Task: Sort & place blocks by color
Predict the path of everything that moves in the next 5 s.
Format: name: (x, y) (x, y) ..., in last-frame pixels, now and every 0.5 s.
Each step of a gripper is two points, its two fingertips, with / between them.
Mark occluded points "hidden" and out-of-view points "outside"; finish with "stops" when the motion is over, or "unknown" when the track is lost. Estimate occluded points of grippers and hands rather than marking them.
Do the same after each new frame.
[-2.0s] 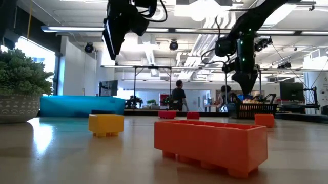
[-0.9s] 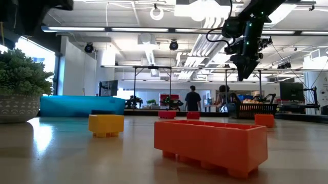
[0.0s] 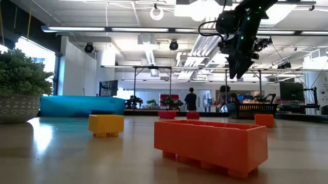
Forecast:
long orange block: hidden hidden hidden hidden hidden (20, 64) (98, 72) (129, 54) (153, 40) (153, 41) (155, 46)
robot's left gripper: outside outside outside outside outside (23, 85)/(10, 83) (105, 85)/(103, 85) (149, 52)/(148, 53) (152, 49)/(150, 51) stops
robot's right gripper: (231, 79)/(238, 79) (229, 78)/(236, 78) (229, 78)/(236, 79) (229, 78)/(236, 79) (223, 74)/(230, 78) (201, 55)/(207, 65) (187, 37)/(194, 51) (177, 25)/(185, 41) (158, 27)/(167, 44) (150, 36)/(157, 51) (152, 43)/(155, 48)

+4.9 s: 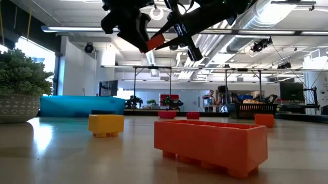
long orange block: (154, 43) (166, 55) (202, 50) (256, 38) hidden hidden hidden hidden hidden hidden hidden
robot's left gripper: (153, 49)/(149, 52) (152, 49)/(149, 52) (153, 48)/(151, 50) (153, 48)/(155, 47) (160, 42)/(166, 38) (161, 40)/(168, 35) (162, 40)/(167, 36) (153, 37)/(158, 35) (133, 47)/(136, 47) (125, 51)/(128, 52) (121, 53)/(126, 54)
robot's right gripper: (152, 42)/(154, 47) (165, 54)/(169, 59) (195, 46)/(200, 52) (277, 33)/(282, 39) outside outside outside outside (226, 47)/(239, 55) (182, 46)/(189, 52) (180, 44)/(186, 50)

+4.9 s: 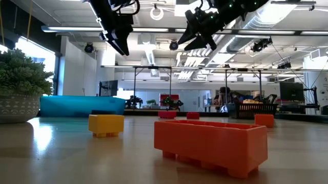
small red block: (193, 116) (193, 116) (193, 116) (193, 116) (193, 116) (194, 116) (195, 116) (181, 88) (166, 51) (161, 33) (156, 22)
robot's left gripper: (122, 53)/(127, 53) (118, 54)/(124, 54) (118, 54)/(123, 55) (118, 55)/(124, 54) (119, 55)/(125, 54) (119, 55)/(125, 54) (119, 55)/(125, 54) (126, 54)/(129, 53) (132, 51)/(132, 51) (149, 37)/(147, 38) (157, 27)/(153, 28)
robot's right gripper: (178, 44)/(184, 50) (182, 47)/(187, 51) (186, 79)/(192, 82) (186, 100)/(193, 102) (189, 111)/(196, 112) (192, 118)/(199, 118) (195, 118)/(199, 118) (182, 90)/(185, 92) (167, 50)/(169, 55) (163, 27)/(164, 34) (160, 19)/(161, 27)

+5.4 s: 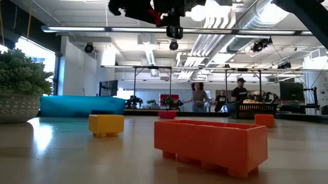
small red block: (155, 17) (154, 19) (143, 34) (122, 62) (109, 87) hidden hidden hidden hidden hidden hidden
robot's left gripper: (160, 21)/(156, 23) (159, 21)/(157, 22) (147, 37)/(146, 38) (119, 65)/(119, 66) (106, 88)/(107, 89) (102, 96)/(103, 98) (99, 94)/(101, 97) (107, 87)/(108, 89) (102, 84)/(104, 84) (95, 78)/(96, 78) (86, 48)/(83, 44)
robot's right gripper: (157, 13)/(158, 21) (157, 12)/(158, 21) (157, 26)/(162, 42) (163, 37)/(167, 50) (168, 42)/(173, 53) (184, 45)/(191, 57) (180, 35)/(188, 49) (180, 27)/(190, 41) (179, 9)/(191, 29) outside/(185, 14) outside/(162, 4)

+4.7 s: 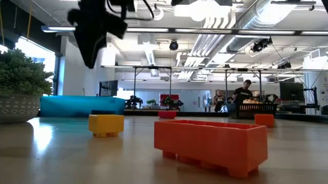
long orange block: (211, 147) (211, 147) (211, 147) (213, 146) (216, 146) (243, 103) (276, 49) (310, 14) hidden hidden hidden
robot's left gripper: (93, 69)/(92, 68) (80, 37)/(76, 31) (76, 31)/(70, 24) (78, 31)/(71, 25) (79, 32)/(73, 25) (80, 32)/(74, 26) (79, 31)/(73, 25) (97, 26)/(93, 19) (106, 29)/(105, 22) (108, 34)/(107, 27) (107, 55)/(107, 49)
robot's right gripper: outside/(175, 3) outside/(165, 17) (151, 41)/(192, 71) (171, 101)/(217, 112) (217, 166)/(239, 159) (253, 115)/(262, 114) (311, 54)/(311, 57) outside outside outside outside

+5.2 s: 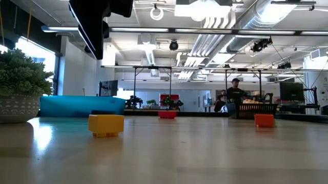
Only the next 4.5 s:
yellow block: (106, 126) (106, 126) (106, 126) (106, 126) (106, 126) (106, 126) (106, 125) (109, 108) (116, 75) (123, 17)
robot's left gripper: (106, 63)/(106, 57) (109, 80)/(109, 75) (121, 74)/(125, 65) (117, 98)/(127, 92) (119, 110)/(131, 106) (111, 132)/(122, 133) (114, 137)/(117, 141) (114, 137)/(112, 141) (126, 97)/(121, 96) (134, 38)/(127, 33)
robot's right gripper: outside outside outside outside outside/(327, 74) outside/(326, 74) outside (317, 82)/(326, 79) (264, 66)/(280, 79) (149, 3)/(173, 35)

